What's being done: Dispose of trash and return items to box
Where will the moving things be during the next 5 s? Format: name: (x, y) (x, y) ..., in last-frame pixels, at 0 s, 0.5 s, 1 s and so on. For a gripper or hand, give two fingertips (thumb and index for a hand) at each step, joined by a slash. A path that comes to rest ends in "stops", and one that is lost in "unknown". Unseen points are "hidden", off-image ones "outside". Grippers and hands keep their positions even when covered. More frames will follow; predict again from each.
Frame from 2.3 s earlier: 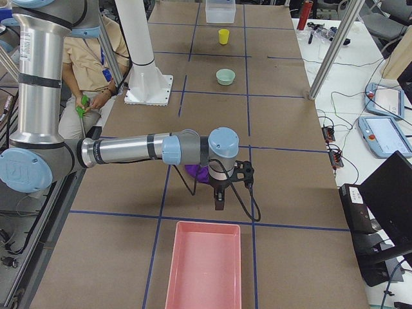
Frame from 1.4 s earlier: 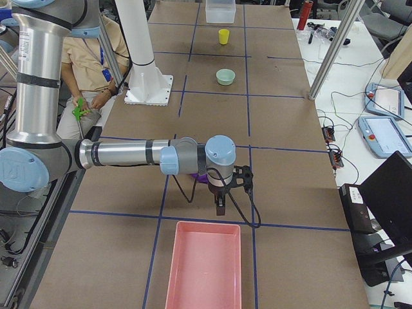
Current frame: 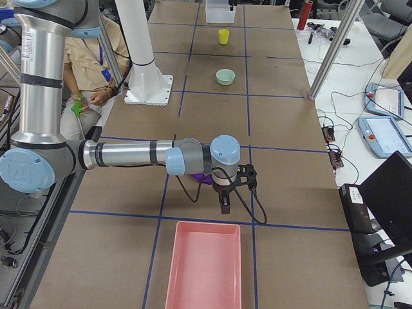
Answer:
yellow cup: (223, 37) (223, 37) (223, 37) (223, 37) (223, 37) (224, 35) (225, 34) (227, 29) (233, 12) (230, 4) (227, 3)
hand on the right: (91, 98)/(91, 103) (97, 99)/(97, 104) (103, 100)/(102, 104) stops
robot's left gripper: (234, 8)/(231, 13) (232, 20)/(229, 26) (226, 27)/(223, 33) (223, 30)/(219, 35) (225, 32)/(221, 37) (226, 35)/(222, 39) (224, 37)/(224, 38) (227, 32)/(227, 32) (234, 12)/(234, 12) (232, 1)/(232, 1) (224, 4)/(224, 4)
robot's right gripper: (222, 189)/(224, 211) (224, 189)/(228, 211) (223, 190)/(227, 211) (222, 191)/(226, 213) (221, 193)/(224, 214) (221, 193)/(224, 215) (220, 192)/(223, 214) (220, 190)/(223, 212) (222, 183)/(224, 204) (220, 172)/(220, 191) (216, 172)/(215, 191)

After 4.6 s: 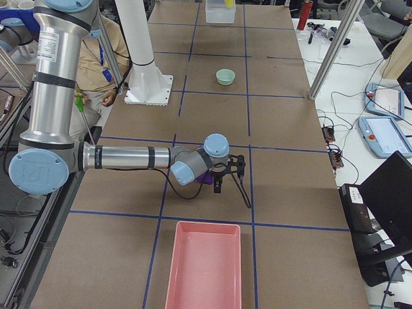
yellow cup: (229, 2) (226, 3) (222, 4) (221, 5) (222, 8) (222, 9) (222, 9) (222, 9) hidden hidden hidden
purple cloth: (202, 167) (202, 167) (202, 167) (202, 167) (202, 167) (204, 169) (207, 170) (210, 176) (214, 197) (212, 222) (196, 258)
robot's left gripper: (230, 2)/(230, 2) (222, 5)/(222, 5) (220, 5)/(220, 5) (221, 5)/(221, 5) (226, 2)/(223, 5) outside/(228, 3) (236, 4)/(233, 8) (236, 18)/(235, 22) (233, 39)/(233, 42) (227, 57)/(227, 62) (224, 62)/(224, 68)
robot's right gripper: (219, 171)/(219, 190) (214, 173)/(213, 191) (210, 164)/(207, 181) (207, 159)/(204, 175) (206, 158)/(203, 173) (204, 165)/(203, 168) (203, 164)/(203, 164) (210, 161)/(210, 161) (214, 175)/(214, 176) (213, 207)/(213, 207) (196, 246)/(196, 247)

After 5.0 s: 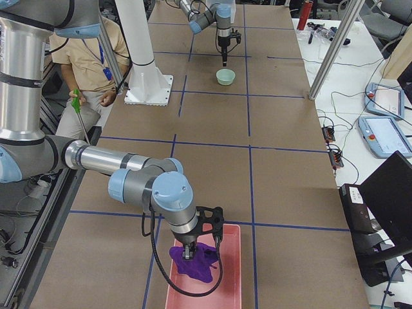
mint green bowl: (225, 77) (225, 77) (224, 77) (225, 74) (230, 63) hidden hidden hidden hidden hidden hidden
purple cloth: (194, 261) (186, 279) (191, 282) (196, 284) stops
robot's left gripper: (223, 63)/(224, 68) (222, 69)/(222, 75) (221, 72)/(221, 78) (221, 76)/(221, 76) (227, 66)/(227, 67) (239, 37)/(239, 37) (242, 8)/(242, 9) outside outside outside outside
robot's right gripper: (195, 248)/(195, 249) (184, 270)/(184, 271) (186, 264)/(184, 282) (192, 248)/(191, 276) (200, 225)/(201, 252) (211, 198)/(213, 222) (217, 172)/(218, 194) (217, 168)/(217, 190) stops

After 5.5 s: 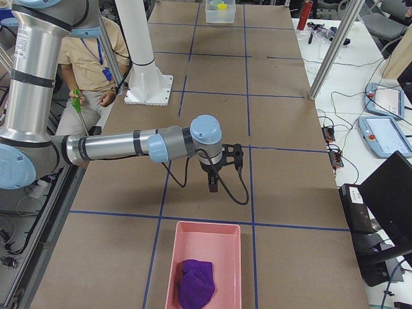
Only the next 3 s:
green-handled reacher tool: (79, 113) (79, 114) (79, 114) (77, 116) (74, 119) (71, 122) (73, 124)
hand on the left: (79, 96)/(82, 102) (78, 96)/(81, 103) (77, 97)/(81, 103) (76, 101)/(77, 104) (74, 107)/(71, 106) (73, 114)/(65, 108) (77, 117)/(68, 111)
robot's left gripper: outside outside outside (228, 4)/(226, 9) (221, 2)/(218, 7) stops
robot's right gripper: (215, 168)/(215, 189) (215, 172)/(216, 193) (215, 175)/(215, 196) (213, 180)/(212, 201) (210, 182)/(209, 204) (210, 182)/(209, 204) (210, 179)/(209, 201)

